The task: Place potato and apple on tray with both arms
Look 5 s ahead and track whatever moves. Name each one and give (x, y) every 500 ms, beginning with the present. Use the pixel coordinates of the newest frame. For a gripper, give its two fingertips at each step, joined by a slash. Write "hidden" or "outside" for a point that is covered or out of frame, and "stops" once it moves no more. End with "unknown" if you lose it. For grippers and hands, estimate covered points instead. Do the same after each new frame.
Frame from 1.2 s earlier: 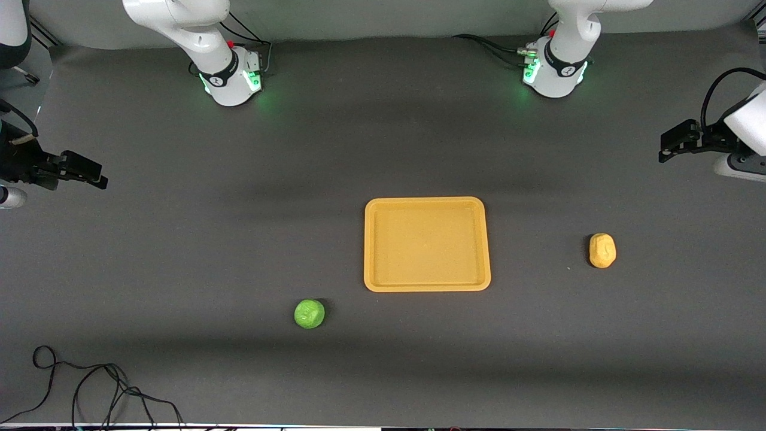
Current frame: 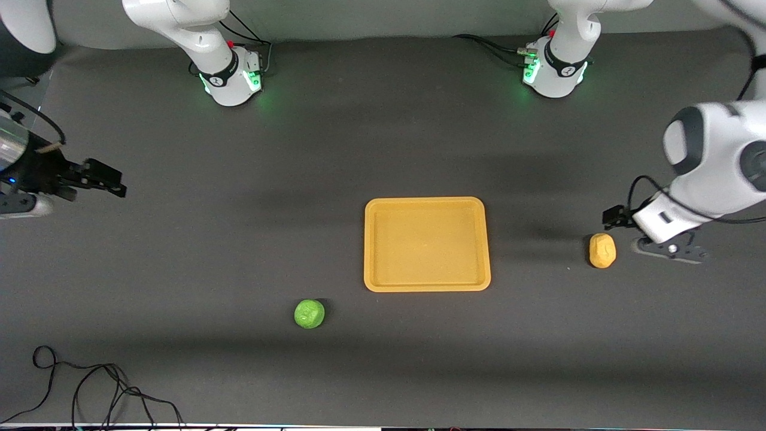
yellow potato: (602, 250) (602, 250) (601, 252) (581, 256) (538, 251) (494, 246) (470, 243) stops
green apple: (309, 314) (309, 314) (309, 314) (309, 314) (309, 315) (309, 316) (296, 310) (281, 269) (340, 219) (409, 210) (418, 238)
robot's left gripper: (607, 227)/(647, 233) (587, 238)/(621, 243) (594, 243)/(612, 246) (577, 248)/(594, 250) (470, 223)/(487, 224) (463, 232)/(479, 233) (457, 237)/(485, 238) (517, 224)/(558, 227) (609, 184)/(656, 192) (662, 171)/(713, 183) (663, 168)/(715, 181)
robot's right gripper: (80, 198)/(125, 194) (177, 248)/(222, 247) (238, 270)/(282, 269) (271, 305)/(307, 305) (284, 314)/(318, 315) (294, 314)/(321, 315) (285, 313)/(310, 314) (244, 262)/(274, 262) (323, 213)/(353, 213) (403, 201)/(430, 200) (407, 238)/(430, 237)

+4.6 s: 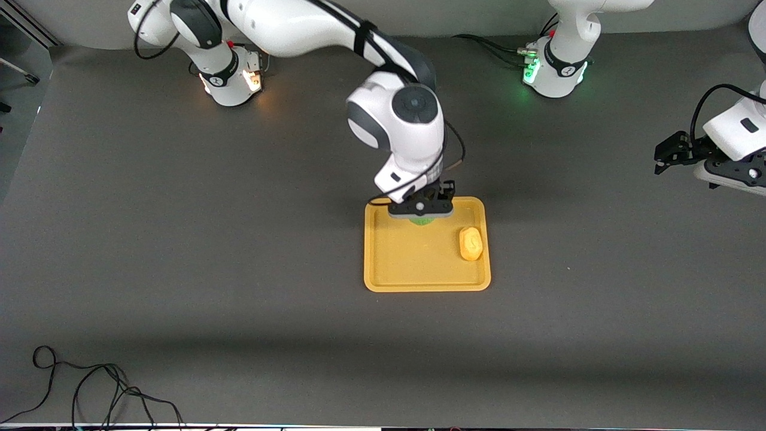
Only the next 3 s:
green apple: (421, 212) (418, 243) stops
robot's left gripper: (659, 171)/(710, 184) (659, 169)/(710, 183) (655, 173)/(704, 186) (653, 173)/(701, 186) (649, 178)/(697, 191) (650, 184)/(698, 196) (670, 172)/(721, 183)
robot's right gripper: (409, 211)/(434, 210) (407, 240)/(430, 240) (405, 242)/(438, 241) (371, 208)/(413, 211) (244, 186)/(293, 188) (94, 183)/(144, 184) (48, 186)/(95, 188)

